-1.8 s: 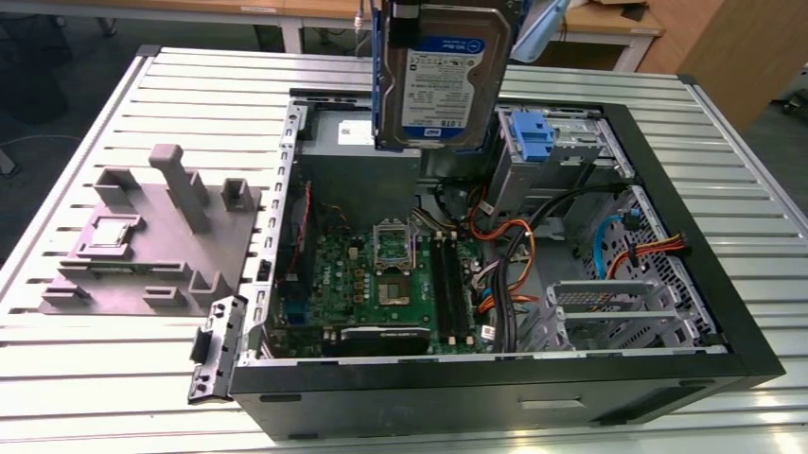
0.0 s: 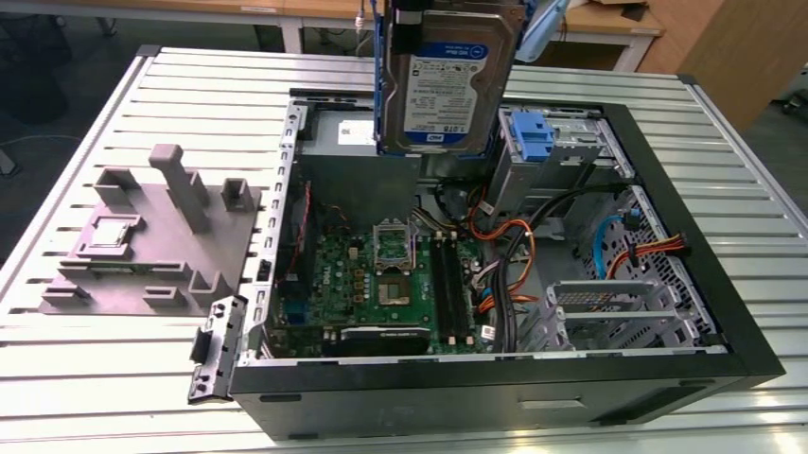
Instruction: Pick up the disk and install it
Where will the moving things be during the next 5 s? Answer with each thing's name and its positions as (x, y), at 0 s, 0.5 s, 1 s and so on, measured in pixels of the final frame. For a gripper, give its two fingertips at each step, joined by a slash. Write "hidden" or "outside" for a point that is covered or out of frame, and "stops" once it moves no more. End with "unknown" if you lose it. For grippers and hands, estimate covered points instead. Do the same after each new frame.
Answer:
hard disk in blue caddy: (446, 78) (452, 78) (458, 79) (461, 82) (465, 84) (468, 87) (475, 90) (481, 93) (484, 99) (486, 104) (487, 106)
gripper: (405, 33)/(407, 51) (412, 33)/(414, 52) (417, 34)/(419, 53) (418, 38)/(420, 57) (418, 41)/(420, 60) (421, 45)/(423, 64) (435, 46)/(438, 65) (440, 48)/(443, 67) (441, 55)/(444, 75) (443, 61)/(446, 82) (443, 62)/(446, 83)

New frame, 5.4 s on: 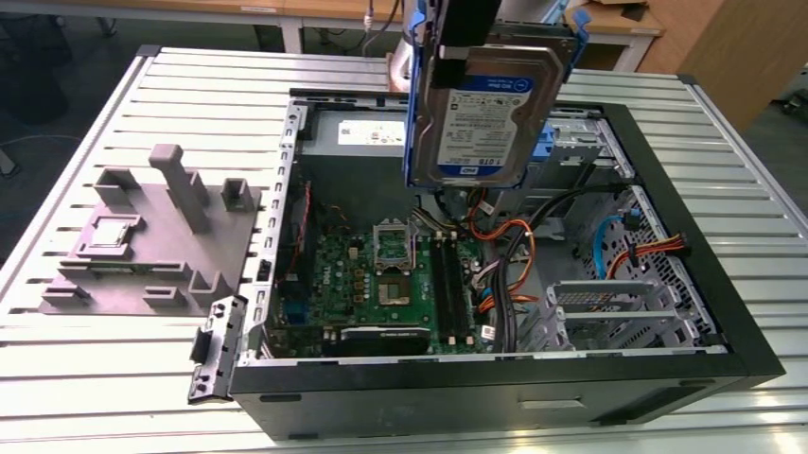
hard disk in blue caddy: (487, 106) (491, 117) (499, 126) (511, 132) (524, 139) (537, 145) (549, 151) (564, 160) (578, 169) (593, 177) (610, 188)
gripper: (443, 63)/(446, 84) (444, 71)/(448, 93) (447, 84)/(451, 107) (459, 91)/(464, 115) (482, 92)/(488, 116) (496, 94)/(503, 118) (502, 105)/(510, 130) (511, 117)/(518, 143) (525, 126)/(534, 153) (547, 133)/(557, 160) (567, 142)/(579, 170)

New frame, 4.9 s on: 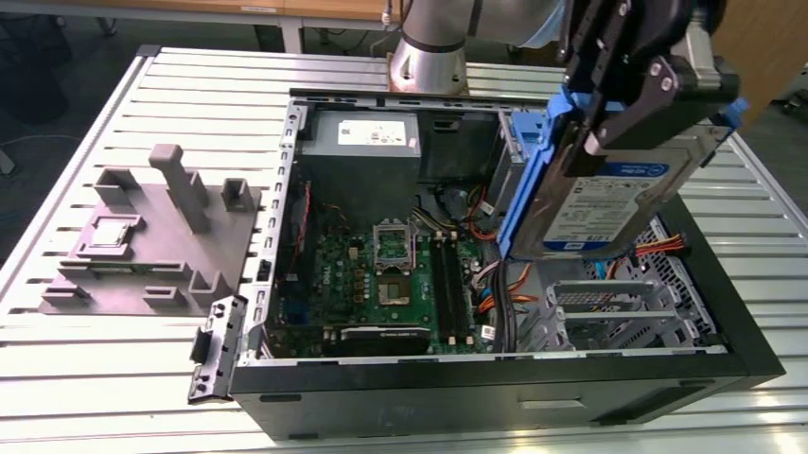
hard disk in blue caddy: (607, 187) (622, 196) (633, 202) (643, 207) (649, 212) (656, 217) (662, 222) (664, 228) (666, 234) (669, 240) (668, 243)
gripper: (564, 140)/(575, 168) (580, 151)/(592, 180) (594, 160)/(608, 190) (601, 162)/(614, 192) (605, 165)/(618, 194) (616, 171)/(630, 201) (625, 179)/(639, 209) (631, 188)/(645, 218) (638, 193)/(653, 222) (638, 200)/(652, 229) (635, 204)/(648, 234)

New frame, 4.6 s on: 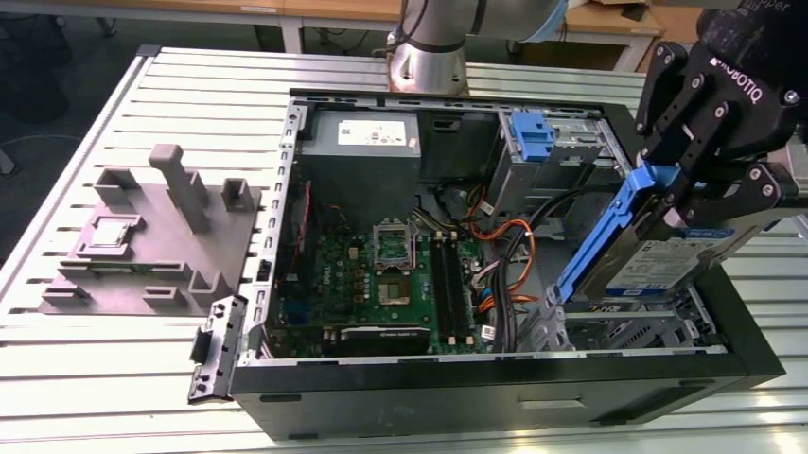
hard disk in blue caddy: (669, 241) (667, 244) (665, 247) (663, 249) (662, 251) (617, 294) (591, 320) stops
gripper: (637, 201)/(651, 230) (634, 205)/(648, 235) (632, 209)/(645, 239) (630, 212)/(643, 242) (629, 214)/(642, 244) (628, 213)/(642, 244) (626, 212)/(643, 250) (622, 222)/(635, 254) (621, 242)/(623, 248) (617, 251)/(617, 252) (612, 258)/(612, 258)

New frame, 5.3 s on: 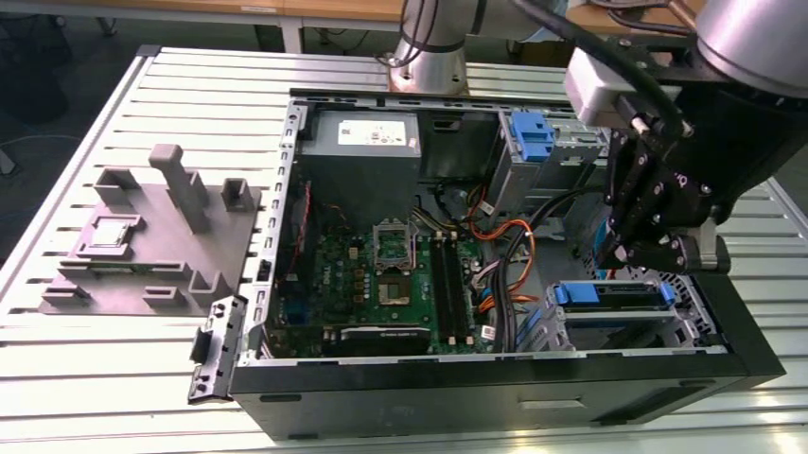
gripper: (608, 261)/(609, 262) (604, 267)/(604, 267) (602, 269)/(602, 269) (602, 269)/(602, 269) (602, 269)/(602, 269) (608, 269)/(608, 269) (620, 270)/(620, 270) (636, 272)/(636, 272) (640, 272)/(640, 272) (645, 269)/(645, 269) (649, 267)/(649, 267)

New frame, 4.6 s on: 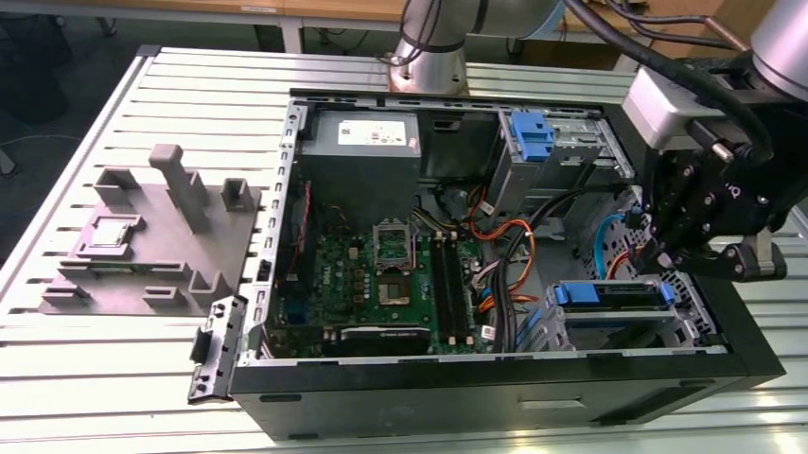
gripper: (646, 268)/(646, 268) (649, 267)/(649, 267) (649, 266)/(650, 267) (657, 266)/(657, 267) (667, 266)/(667, 266) (673, 265)/(673, 265) (675, 264)/(676, 265) (676, 265)/(676, 265) (674, 262)/(678, 267) (676, 260)/(682, 268) (679, 258)/(685, 265)

